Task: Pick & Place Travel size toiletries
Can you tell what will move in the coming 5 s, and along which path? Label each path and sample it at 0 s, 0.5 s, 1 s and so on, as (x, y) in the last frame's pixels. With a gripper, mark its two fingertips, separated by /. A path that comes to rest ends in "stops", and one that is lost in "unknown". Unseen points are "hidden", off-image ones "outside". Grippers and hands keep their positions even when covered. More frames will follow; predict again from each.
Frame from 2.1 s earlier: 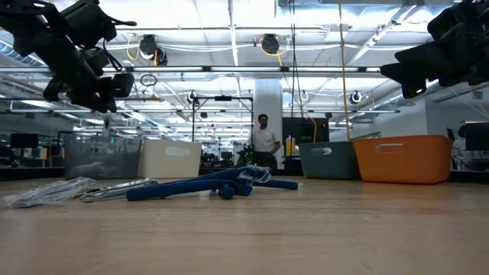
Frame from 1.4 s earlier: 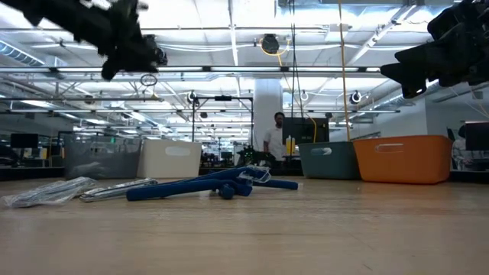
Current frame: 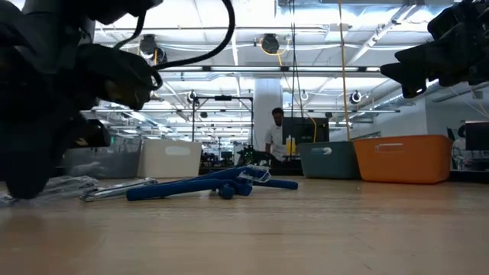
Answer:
plastic-wrapped nail clipper: (48, 191) (87, 183) (93, 182) (93, 182) (93, 182) (103, 170) (148, 82) (158, 60) (142, 71) (119, 84) (105, 115)
robot's left gripper: (31, 200)/(29, 200) (74, 182)/(74, 182) (92, 156)/(94, 157) (100, 183)/(106, 186) (104, 192)/(108, 194) (112, 182)/(112, 182) (174, 70)/(174, 68) (174, 51)/(175, 49) (161, 63)/(161, 61) (127, 81)/(129, 81) (116, 107)/(119, 107)

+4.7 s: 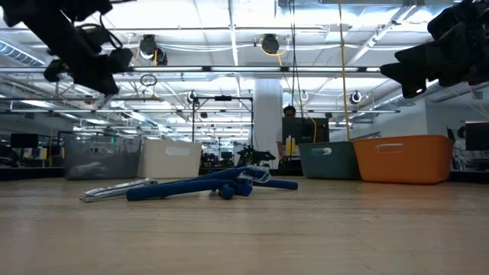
plastic-wrapped nail clipper: (103, 100) (105, 127) (102, 146) (101, 149) (100, 160) (99, 166) (99, 166) (99, 166) (99, 166) hidden hidden
silver nail clipper: (118, 190) (118, 190) (118, 190) (118, 190) (118, 190) (118, 190) (118, 190) (118, 190) (107, 189) (91, 188) (75, 187)
blue disposable razor: (219, 177) (219, 177) (219, 177) (219, 177) (219, 177) (219, 177) (219, 177) (219, 177) (217, 176) (207, 172) (202, 170)
blue disposable razor: (200, 181) (200, 181) (200, 181) (200, 181) (200, 181) (200, 181) (200, 181) (200, 181) (199, 181) (187, 181) (182, 180)
robot's left gripper: (115, 92)/(118, 92) (113, 121)/(115, 121) (108, 144)/(111, 145) (107, 146)/(110, 147) (102, 146)/(114, 149) (136, 130)/(145, 126) (172, 88)/(171, 73) (150, 137)/(148, 124) (138, 194)/(146, 190) (94, 201)/(100, 205) (65, 199)/(78, 205)

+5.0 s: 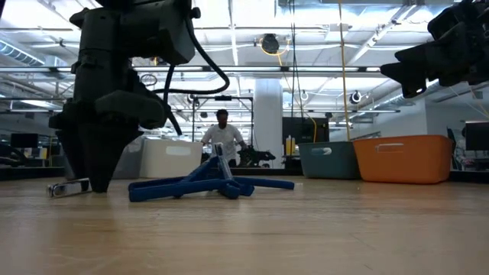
silver nail clipper: (75, 187) (52, 186) (85, 145) (156, 80) (156, 73) (138, 81) (120, 89) (107, 115) (101, 134) (103, 144) (104, 149)
robot's left gripper: (65, 199)/(78, 205) (60, 202)/(66, 204) (104, 168)/(105, 168) (192, 43)/(190, 40) (197, 69)/(197, 67) (166, 64)/(166, 63) (128, 77)/(130, 76) (113, 110)/(115, 109) (110, 126)/(113, 126) (108, 132)/(115, 132) (111, 133)/(117, 132)

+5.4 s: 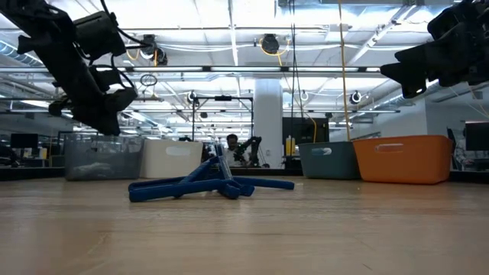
blue disposable razor: (202, 170) (202, 170) (202, 170) (202, 170) (202, 170) (195, 171) (187, 172) (182, 169) (186, 109) (190, 54) (185, 73)
blue disposable razor: (190, 189) (190, 189) (190, 189) (190, 189) (190, 189) (184, 189) (176, 188) (164, 186) stops
blue disposable razor: (229, 189) (229, 189) (229, 189) (229, 189) (229, 189) (224, 190) (216, 190) (202, 190) stops
robot's left gripper: (115, 134)/(121, 133) (166, 77)/(170, 73) (200, 51)/(201, 43) (190, 122)/(190, 119) (190, 154)/(198, 147) (195, 175)/(210, 169) (196, 176)/(205, 173) (200, 174)/(201, 174) (214, 103)/(214, 102) (199, 52)/(199, 51) (191, 74)/(191, 74)

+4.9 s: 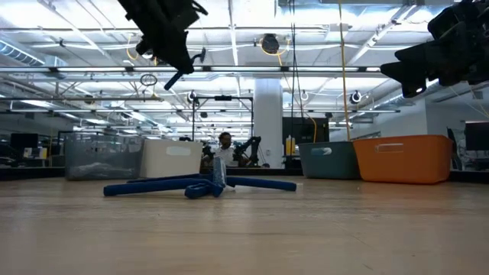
blue disposable razor: (186, 69) (180, 91) (175, 112) (171, 130) hidden hidden hidden hidden hidden hidden hidden
blue disposable razor: (178, 179) (178, 179) (178, 179) (178, 179) (178, 179) (178, 179) (179, 179) (181, 178) (184, 177) (193, 176) (186, 176)
blue disposable razor: (162, 186) (162, 186) (162, 186) (162, 186) (162, 186) (162, 186) (162, 186) (162, 186) (162, 186) (163, 186) (172, 185)
blue disposable razor: (199, 190) (199, 190) (199, 190) (199, 190) (199, 190) (199, 190) (199, 190) (199, 190) (199, 190) (201, 189) (210, 187)
robot's left gripper: (192, 72)/(193, 71) (179, 82)/(180, 82) (168, 111)/(170, 111) (168, 136)/(171, 136) (160, 138)/(165, 138) (170, 130)/(183, 128) (218, 64)/(214, 52) (180, 146)/(172, 139) (189, 189)/(180, 191) (187, 185)/(184, 190) (186, 187)/(185, 189)

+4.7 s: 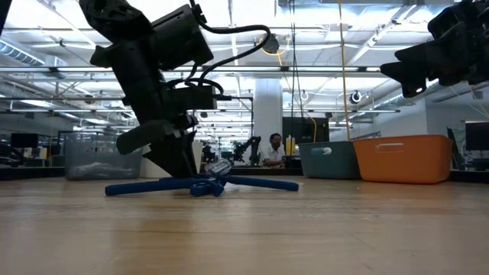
blue disposable razor: (193, 176) (182, 176) (190, 131) (187, 100) (167, 115) (164, 127) hidden hidden hidden hidden hidden
blue disposable razor: (164, 186) (177, 185) stops
blue disposable razor: (202, 189) (215, 186) stops
robot's left gripper: (187, 186)/(184, 190) (187, 180)/(186, 181) (203, 117)/(203, 117) (194, 100)/(194, 100) (168, 116)/(170, 115) (166, 131)/(168, 130) (164, 131)/(168, 130) (168, 131)/(181, 128) (216, 72)/(219, 59) (222, 88)/(224, 78) (262, 127)/(259, 126)

